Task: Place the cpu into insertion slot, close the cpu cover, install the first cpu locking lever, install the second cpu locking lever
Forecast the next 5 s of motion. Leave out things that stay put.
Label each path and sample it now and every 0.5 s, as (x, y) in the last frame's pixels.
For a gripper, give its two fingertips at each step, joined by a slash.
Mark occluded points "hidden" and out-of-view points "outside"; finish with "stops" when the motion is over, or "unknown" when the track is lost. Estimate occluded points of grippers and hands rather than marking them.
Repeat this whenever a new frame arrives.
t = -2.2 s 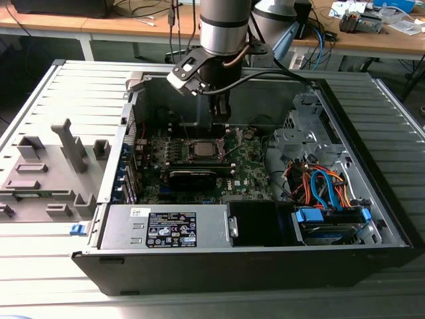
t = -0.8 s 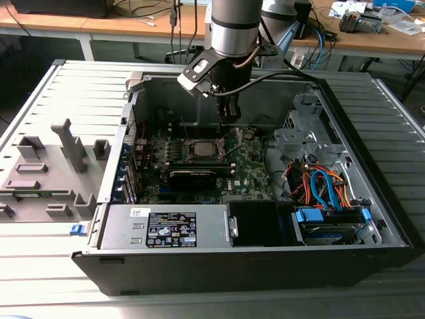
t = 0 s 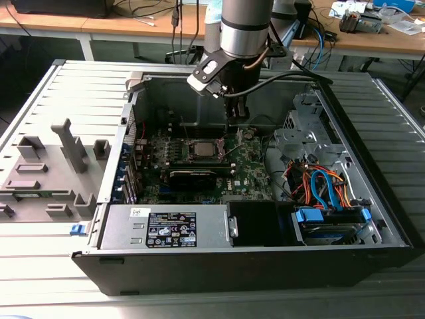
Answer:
gripper: (232, 132)/(232, 132) (235, 133)/(235, 133) (240, 135)/(239, 135) (242, 134)/(242, 134) (245, 133)/(245, 133) (247, 133)/(247, 133) (248, 134)/(248, 134) (249, 133)/(249, 133) (251, 133)/(251, 133) (251, 136)/(251, 136) (250, 137)/(250, 136)

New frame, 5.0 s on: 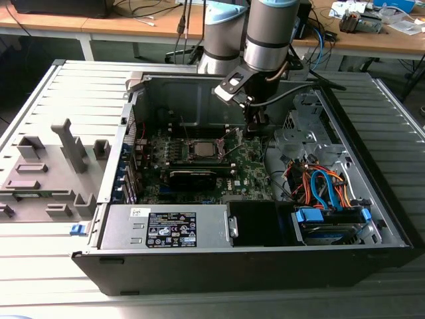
metal CPU socket cover: (231, 143) (231, 142) (230, 142) (230, 142) (228, 141) (226, 140) (224, 140) (221, 139) (220, 139) (211, 144) (205, 148)
gripper: (250, 137)/(250, 136) (247, 137)/(247, 137) (244, 137)/(244, 137) (244, 137)/(244, 137) (241, 137)/(241, 137) (239, 137)/(239, 137) (236, 137)/(236, 137) (233, 137)/(233, 137) (229, 137)/(229, 137) (226, 137)/(226, 137) (223, 138)/(222, 137)

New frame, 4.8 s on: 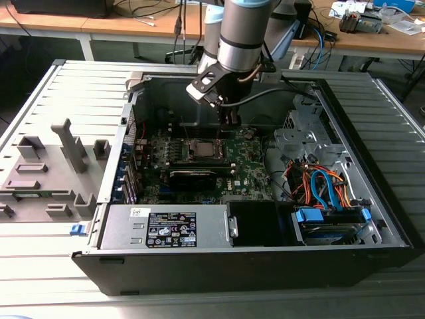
gripper: (224, 137)/(224, 137) (220, 138)/(220, 138) (217, 139)/(217, 138) (216, 139)/(216, 139) (216, 140)/(216, 140) (216, 141)/(216, 141) (215, 142)/(215, 142) (215, 143)/(215, 143) (212, 144)/(212, 144) (208, 145)/(208, 144) (204, 145)/(204, 145)

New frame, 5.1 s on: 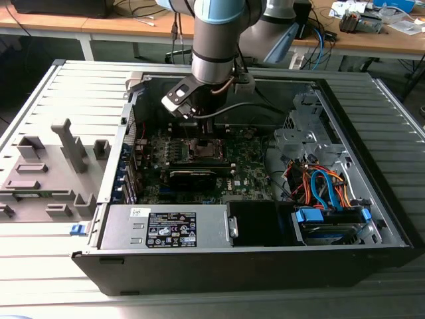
gripper: (204, 145)/(204, 145) (201, 146)/(201, 146) (200, 148)/(200, 147) (200, 144)/(200, 144) (200, 142)/(200, 142) (201, 138)/(200, 138) stops

